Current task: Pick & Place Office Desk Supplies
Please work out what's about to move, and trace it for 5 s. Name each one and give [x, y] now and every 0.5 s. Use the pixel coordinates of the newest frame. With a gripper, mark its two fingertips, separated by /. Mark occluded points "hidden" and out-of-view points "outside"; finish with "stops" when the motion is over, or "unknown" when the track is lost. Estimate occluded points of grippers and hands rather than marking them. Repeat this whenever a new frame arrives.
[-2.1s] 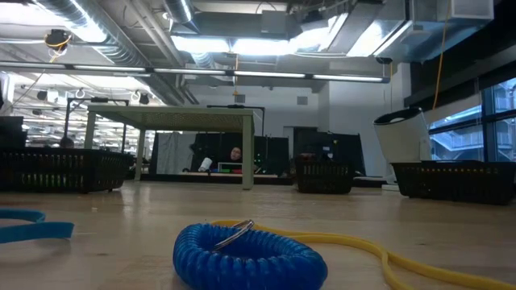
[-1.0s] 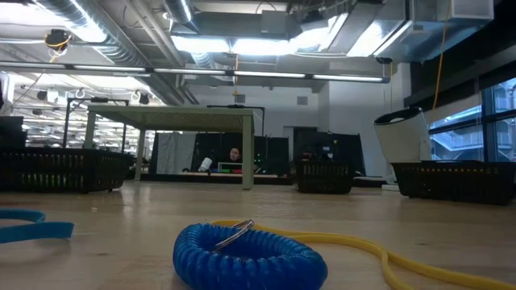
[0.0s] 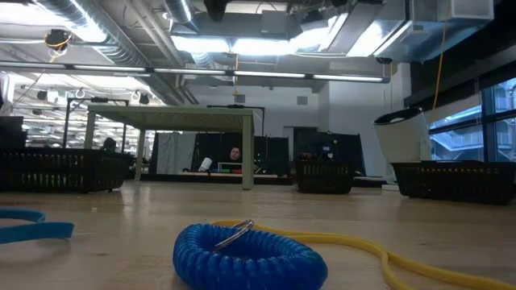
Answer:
blue rubber band: [20, 226] [20, 226] [20, 226] [20, 226] [20, 226] [20, 226] [24, 227] [28, 227] [32, 228] hidden hidden
yellow rubber band: hidden [311, 52] [315, 106] [312, 127] hidden hidden hidden hidden hidden hidden hidden
robot's left gripper: outside outside outside outside outside [148, 88]/[132, 69] [64, 167]/outside [52, 238]/outside [9, 248]/outside [34, 173]/[31, 174] outside
robot's right gripper: outside [304, 49]/[304, 49] [309, 109]/[309, 109] [309, 125]/[314, 125] [311, 128]/[323, 128] [314, 117]/[324, 121] [314, 97]/[322, 105] [316, 88]/[325, 98] [316, 87]/[325, 96] [312, 83]/[321, 93] [311, 25]/[317, 42]

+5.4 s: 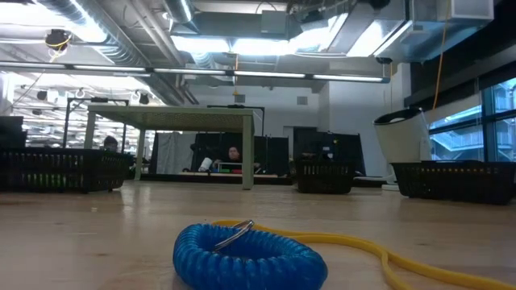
blue rubber band: hidden hidden hidden hidden hidden hidden hidden hidden [318, 113] [320, 138] hidden
robot's right gripper: outside outside outside outside outside outside outside [285, 29]/[285, 29] [304, 118]/[304, 118] [308, 141]/[308, 141] [304, 142]/[311, 140]

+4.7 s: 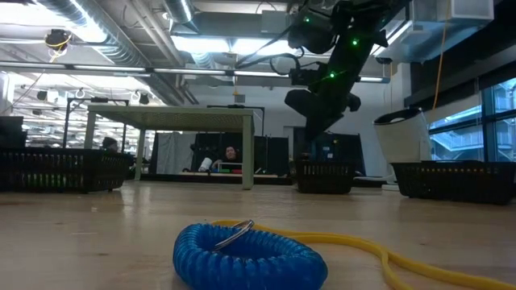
robot's left gripper: outside outside [116, 43]/[100, 19] outside outside outside outside [75, 72]/[68, 72] outside outside outside
robot's right gripper: [307, 141]/[309, 141] [303, 142]/[314, 139] [299, 99]/[311, 102] [306, 60]/[316, 71] [319, 26]/[328, 41] [320, 22]/[330, 38] stops

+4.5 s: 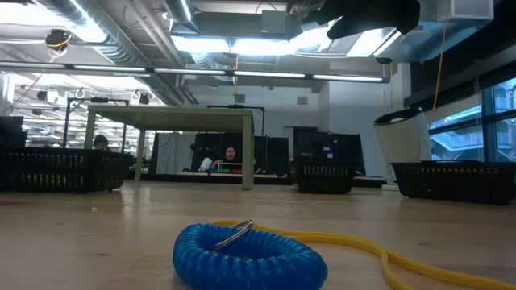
blue coil keychain: [250, 258] [250, 258] [250, 258] [250, 258] [250, 258] [250, 258] [250, 258] [250, 258] [213, 258] hidden hidden
blue coil keychain: hidden hidden [101, 89] [77, 129] hidden hidden hidden hidden hidden hidden hidden
robot's left gripper: outside outside [114, 87]/[114, 87] [84, 122]/[84, 124] [85, 116]/[86, 122] [145, 83]/[140, 77] [192, 88]/[135, 70] [234, 219]/[97, 265] outside [134, 126]/[123, 125] outside
robot's right gripper: [319, 23]/[329, 37] [319, 23]/[329, 37] [319, 23]/[329, 37] [319, 23]/[329, 37] [319, 22]/[329, 37] [324, 29]/[327, 58] [313, 26]/[318, 58] [306, 29]/[313, 58] [304, 30]/[312, 59] [304, 30]/[312, 59] [298, 33]/[308, 57]

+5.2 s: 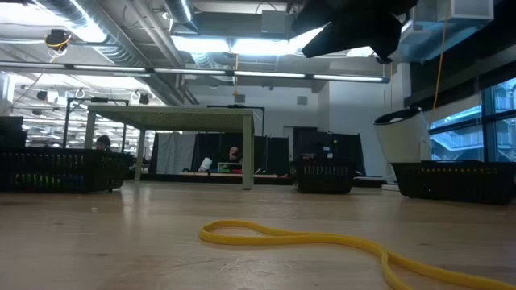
blue coil keychain: hidden hidden [176, 19] [78, 131] [77, 144] hidden hidden hidden hidden hidden hidden
robot's left gripper: outside outside [187, 5]/[187, 5] [98, 121]/[98, 121] [88, 139]/[88, 139] [91, 127]/[90, 129] [122, 87]/[121, 84] [144, 73]/[145, 67] [150, 66]/[151, 58] [146, 64]/[146, 56] [148, 64]/[147, 56]
robot's right gripper: [295, 34]/[305, 55] outside/[280, 26] outside/[274, 14] [250, 20]/[264, 36] [245, 41]/[259, 53] [239, 42]/[251, 57] [260, 26]/[259, 56] [301, 127]/[288, 145] [268, 225]/[252, 224] [256, 230]/[238, 213] [250, 225]/[247, 221]

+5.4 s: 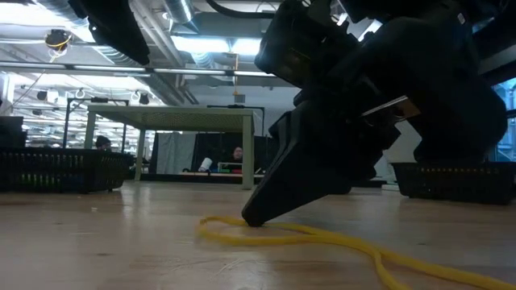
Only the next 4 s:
yellow rubber band: [360, 251] [344, 223] [295, 255] [292, 258] [292, 258] [292, 258] [271, 209] [230, 113] hidden
robot's right gripper: [248, 222]/[248, 222] [242, 135]/[242, 135] outside outside/[262, 24] [264, 235]/[245, 225] [251, 278]/[239, 257] [241, 249]/[240, 248] [234, 0]/[234, 1] outside

